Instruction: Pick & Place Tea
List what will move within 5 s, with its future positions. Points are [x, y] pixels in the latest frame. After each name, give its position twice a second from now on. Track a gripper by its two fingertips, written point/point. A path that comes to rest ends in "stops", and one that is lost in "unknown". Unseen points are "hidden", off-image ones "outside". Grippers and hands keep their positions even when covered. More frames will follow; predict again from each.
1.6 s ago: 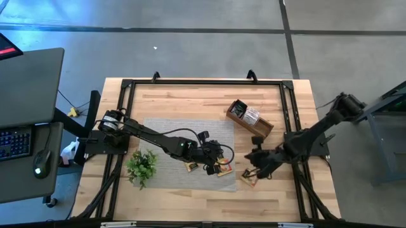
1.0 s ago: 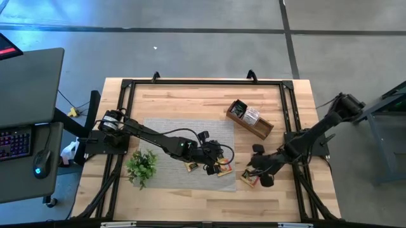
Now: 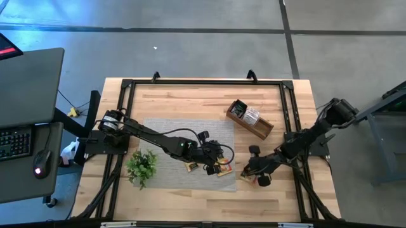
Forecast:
yellow and red tea packet: [249, 177] hidden hidden [263, 122] [262, 122] [261, 121] [262, 126] stops
robot's right gripper: [247, 171]/[247, 169] [245, 150]/[245, 150] [262, 121]/[262, 121] [267, 120]/[267, 120] [265, 123]/[265, 123] [263, 118]/[263, 118] [268, 130]/[268, 130] [268, 123]/[268, 123] [267, 123]/[268, 123] [266, 125]/[267, 123] [257, 128]/[260, 123]

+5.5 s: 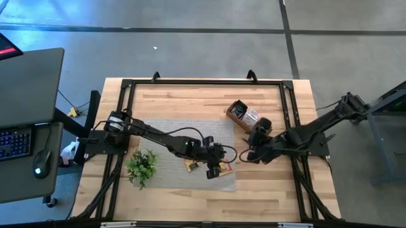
robot's left gripper: [222, 157]/[222, 161] [210, 156]/[211, 160] [208, 160]/[210, 163] [209, 158]/[211, 162] stops
robot's right gripper: [243, 138]/[245, 133] [231, 145]/[234, 140] [221, 151]/[224, 147] [219, 152]/[222, 148] [220, 152]/[223, 148] [218, 153]/[220, 150] [219, 151]/[219, 151] [243, 137]/[243, 136] [269, 126]/[269, 126] [265, 128]/[265, 128] [268, 127]/[269, 126]

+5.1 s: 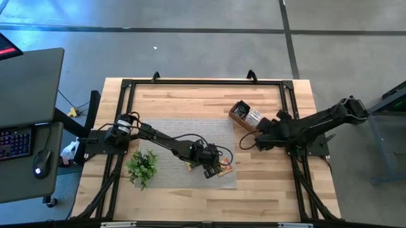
yellow and red tea packet: [224, 167] [224, 167] [224, 167] [224, 167] [224, 167] [224, 167] [224, 168] [223, 171] [221, 174] [217, 172] [217, 171]
robot's left gripper: [211, 158]/[213, 161] [211, 158]/[213, 162] [216, 164]/[217, 168] [214, 169]/[216, 172] [216, 167]/[218, 171] [217, 165]/[219, 168] [218, 165]/[219, 167] [220, 163]/[220, 163] [208, 148]/[208, 148] [203, 146]/[203, 146] [204, 145]/[204, 145]
robot's right gripper: [268, 126]/[270, 124] [251, 133]/[253, 130] [233, 164]/[233, 160] [225, 166]/[225, 162] [226, 161]/[227, 157] [226, 166]/[226, 163] [224, 168]/[224, 165] [222, 173]/[222, 169] [216, 173]/[214, 167] [215, 172]/[213, 165] [214, 169]/[214, 169]

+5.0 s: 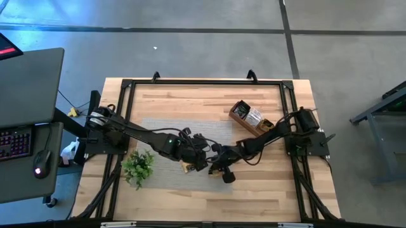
robot's right gripper: [214, 169]/[214, 169] [229, 144]/[230, 143] [256, 124]/[257, 124] [260, 116]/[260, 116] [262, 117]/[264, 116] [259, 118]/[262, 115] [255, 125]/[257, 121] [251, 127]/[253, 123] [260, 126]/[262, 122] [261, 129]/[262, 124] [264, 127]/[265, 122]

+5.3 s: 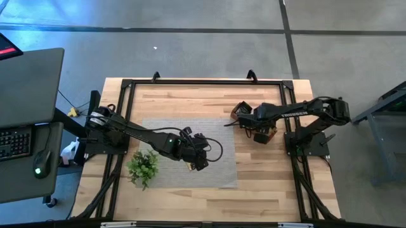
robot's left gripper: [204, 145]/[204, 145] [204, 145]/[204, 145] [204, 145]/[204, 145] [204, 145]/[204, 145] [204, 145]/[204, 145] [204, 145]/[204, 145] [204, 145]/[204, 145] [195, 153]/[195, 153] [185, 161]/[185, 161] [189, 159]/[189, 159] [186, 164]/[186, 164]
robot's right gripper: [265, 126]/[266, 122] [265, 130]/[266, 129] [273, 128]/[273, 128] [275, 126]/[275, 125] [275, 129]/[275, 129] [277, 133]/[278, 132] [261, 133]/[264, 130] [228, 144]/[230, 140] [220, 151]/[221, 147] [204, 162]/[205, 158] [202, 163]/[203, 159]

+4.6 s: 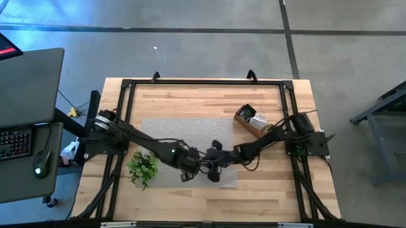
yellow and red tea packet: hidden hidden hidden hidden hidden hidden [206, 144] [233, 143] hidden hidden [250, 141]
small potted plant: [143, 168] [144, 169] [148, 173] [148, 173] [148, 172] [152, 174] stops
robot's right gripper: [201, 164]/[202, 160] [202, 163]/[204, 159] [201, 162]/[202, 159] [200, 156]/[202, 153] [200, 155]/[202, 152] [198, 155]/[200, 152] [199, 154]/[200, 154] [230, 138]/[230, 138] [269, 133]/[269, 133] stops

